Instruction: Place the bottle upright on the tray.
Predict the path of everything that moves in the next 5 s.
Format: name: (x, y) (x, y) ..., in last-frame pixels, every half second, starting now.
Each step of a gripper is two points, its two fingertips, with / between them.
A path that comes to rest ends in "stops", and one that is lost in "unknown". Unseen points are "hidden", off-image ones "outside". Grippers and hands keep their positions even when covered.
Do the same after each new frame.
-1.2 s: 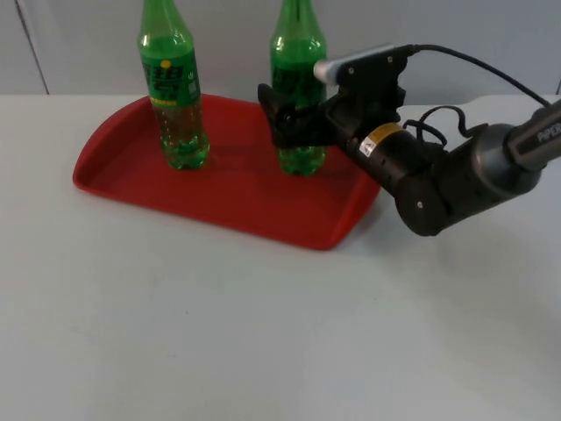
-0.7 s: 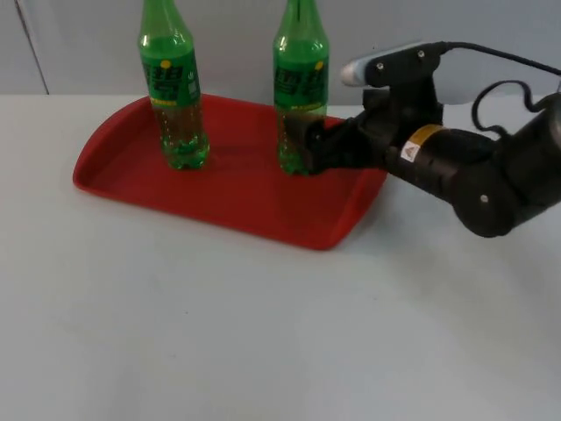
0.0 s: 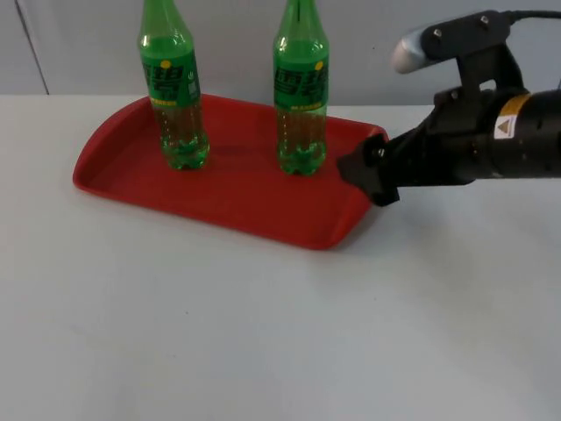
robot's right gripper: (355, 163)/(422, 135) (367, 151)/(441, 124) (405, 148)/(485, 115) (512, 162)/outside outside outside outside outside outside outside outside

